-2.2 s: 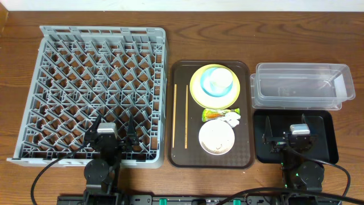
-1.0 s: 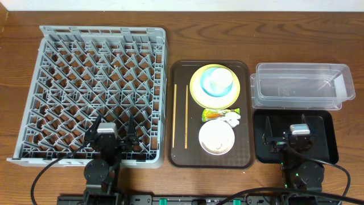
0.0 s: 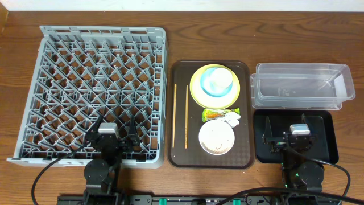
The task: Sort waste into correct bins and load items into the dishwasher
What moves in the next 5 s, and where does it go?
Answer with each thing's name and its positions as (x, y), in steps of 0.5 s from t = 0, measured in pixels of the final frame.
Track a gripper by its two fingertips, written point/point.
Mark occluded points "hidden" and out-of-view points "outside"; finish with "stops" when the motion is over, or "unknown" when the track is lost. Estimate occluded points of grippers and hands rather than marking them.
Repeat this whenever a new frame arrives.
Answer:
robot's left gripper: (103, 116)/(132, 116) (98, 113)/(129, 114) (104, 86)/(138, 87) (137, 102)/(139, 101) (165, 122)/(172, 122) (195, 131)/(207, 133) (206, 143)/(219, 147) (211, 145)/(224, 150) (217, 147)/(229, 152) (226, 140)/(239, 145) (210, 125)/(223, 129)

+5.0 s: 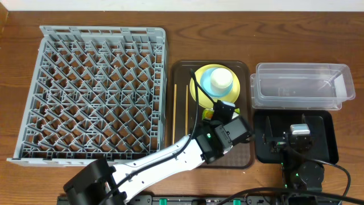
robot's left gripper: (210, 125)/(223, 129) (187, 120)/(200, 122) (172, 118)/(185, 120) (97, 101)/(123, 86) (88, 112)/(117, 95) stops
robot's right gripper: (268, 117)/(301, 115) (268, 117)/(301, 115) (268, 117)/(301, 115) (266, 117)/(297, 116) (264, 115)/(295, 113) (251, 96)/(277, 99) (222, 121)/(234, 120) (198, 131)/(209, 130) (197, 144)/(202, 143) (201, 144)/(201, 144) (202, 147)/(202, 147)

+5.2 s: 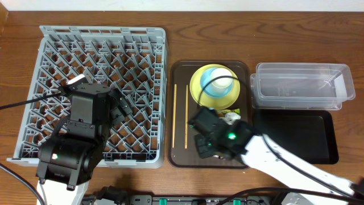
white bowl: (221, 141) (271, 132) (299, 130) (304, 128) (305, 127) (305, 126) (301, 126) (303, 125) (304, 125) (294, 116) (250, 120)
robot's right gripper: (208, 143)/(208, 143) (253, 126)/(253, 126) (286, 120)/(286, 120) (307, 120)/(307, 120) (304, 125)/(304, 125) (305, 122)/(305, 122) (304, 122)/(304, 122) (305, 122)/(305, 122) (307, 121)/(307, 121) (304, 111)/(304, 111) (239, 122)/(239, 122)

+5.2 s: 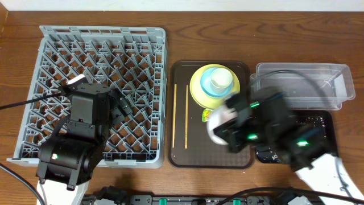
white bowl: (224, 125) hidden hidden (197, 138) stops
robot's right gripper: (211, 134)/(211, 134) (189, 141)/(189, 141) (184, 148)/(193, 142) (196, 142)/(211, 134) (220, 132)/(239, 126) (222, 124)/(241, 119) (219, 130)/(233, 126) (231, 133)/(231, 133) (261, 96)/(261, 96) (288, 91)/(313, 100) (268, 80)/(290, 91)

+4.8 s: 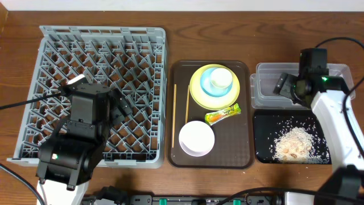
green and orange snack wrapper: (223, 114) (223, 114) (223, 114) (223, 114) (223, 114) (223, 114) (224, 110) (225, 106) (226, 101) (290, 83) (316, 77)
robot's right gripper: (281, 87)/(304, 97) (245, 85)/(261, 92) (223, 113)/(230, 116) (224, 117)/(230, 121) (224, 121)/(230, 125) (223, 115)/(229, 120) (220, 115)/(227, 121) (224, 118)/(224, 118) (231, 105)/(231, 105) (297, 91)/(297, 91) (305, 80)/(310, 88)

